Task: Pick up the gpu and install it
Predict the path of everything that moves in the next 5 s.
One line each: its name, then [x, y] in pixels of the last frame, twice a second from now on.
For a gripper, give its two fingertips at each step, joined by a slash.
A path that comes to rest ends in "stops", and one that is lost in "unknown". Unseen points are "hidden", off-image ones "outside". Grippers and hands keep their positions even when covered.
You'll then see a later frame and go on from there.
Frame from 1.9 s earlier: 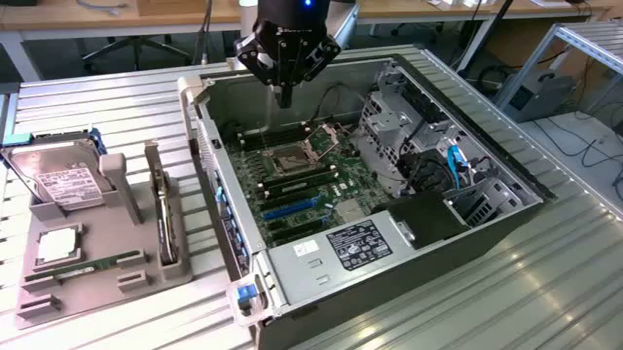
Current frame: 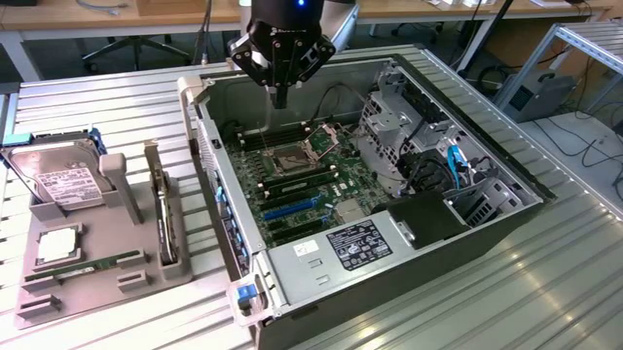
gripper: [279, 104]/[278, 104] [278, 104]/[278, 104] [277, 104]/[276, 105] [276, 105]/[276, 105] [275, 105]/[275, 105] [273, 105]/[272, 105] [272, 105]/[271, 105] [271, 106]/[270, 106] stops

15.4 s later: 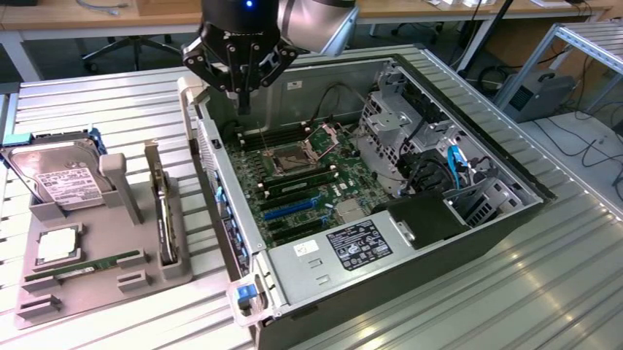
gripper: [243, 110]/[243, 110] [241, 110]/[240, 111] [238, 111]/[237, 111] [235, 111]/[235, 111] [233, 112]/[233, 112] [232, 112]/[231, 112] [230, 112]/[229, 112] [228, 113]/[228, 113] [226, 113]/[226, 113] stops

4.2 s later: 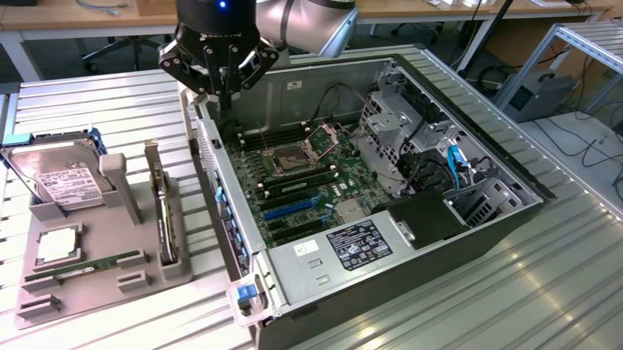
gripper: [226, 113]/[225, 113] [223, 113]/[223, 113] [222, 114]/[221, 114] [220, 114]/[220, 114] [219, 114]/[218, 114] [217, 114]/[216, 114] [215, 115]/[215, 115] [214, 115]/[213, 115] [212, 115]/[211, 115] [210, 115]/[210, 116] [203, 117]/[202, 117]

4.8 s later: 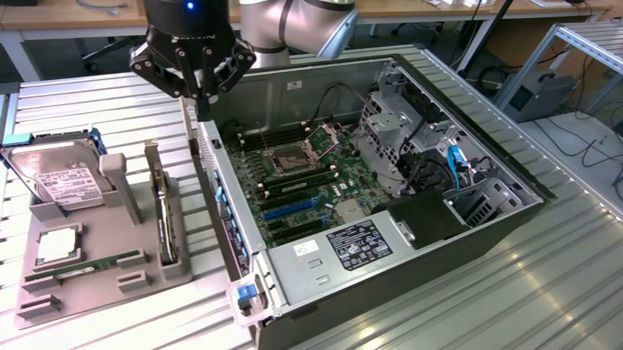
gripper: [207, 116]/[206, 116] [199, 117]/[199, 117] [197, 118]/[197, 118] [195, 118]/[195, 118] [193, 118]/[193, 118] [192, 119]/[191, 119] [190, 119]/[190, 119] [189, 119]/[188, 119] stops

